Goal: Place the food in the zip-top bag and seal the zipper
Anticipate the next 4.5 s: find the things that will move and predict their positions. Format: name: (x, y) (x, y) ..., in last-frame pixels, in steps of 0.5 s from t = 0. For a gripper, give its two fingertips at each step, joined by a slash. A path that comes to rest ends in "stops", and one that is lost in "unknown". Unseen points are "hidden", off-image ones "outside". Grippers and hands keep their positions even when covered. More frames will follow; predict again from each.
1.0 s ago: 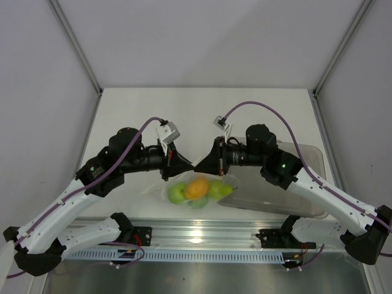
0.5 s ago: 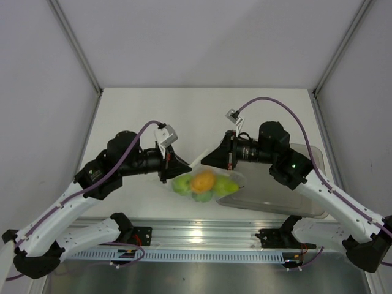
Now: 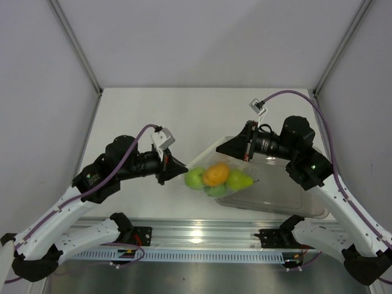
clear zip-top bag: (218, 173) (227, 165) (230, 164) (199, 166) (178, 166) (170, 163) (170, 156) (172, 144) (171, 139) (170, 139)
green apple: (195, 178) (208, 173) (212, 173) (177, 166) (158, 164) (151, 159) (153, 151) (158, 140) (156, 134) (156, 134)
orange fruit: (216, 175) (229, 165) (234, 165) (200, 165) (180, 165) (171, 162) (171, 155) (176, 139) (173, 130) (173, 130)
green pear: (239, 180) (251, 169) (256, 170) (216, 176) (192, 175) (182, 172) (181, 166) (185, 154) (184, 143) (184, 143)
round green vegetable: (216, 187) (228, 181) (232, 181) (193, 180) (171, 177) (162, 172) (162, 166) (166, 153) (164, 142) (164, 142)
robot's left gripper: (187, 168)/(187, 168) (182, 170)/(182, 170) (178, 170)/(178, 170) (158, 156)/(158, 156) (146, 150)/(146, 150) (141, 145)/(141, 145) (146, 137)/(146, 137) (144, 122)/(157, 116) (131, 113)/(151, 103) (149, 139)/(168, 134)
robot's right gripper: (217, 147)/(217, 147) (234, 134)/(234, 134) (242, 132)/(242, 132) (212, 143)/(212, 143) (191, 142)/(191, 142) (180, 142)/(180, 142) (183, 134)/(183, 134) (186, 115)/(192, 120) (184, 116)/(198, 119) (196, 130)/(215, 129)

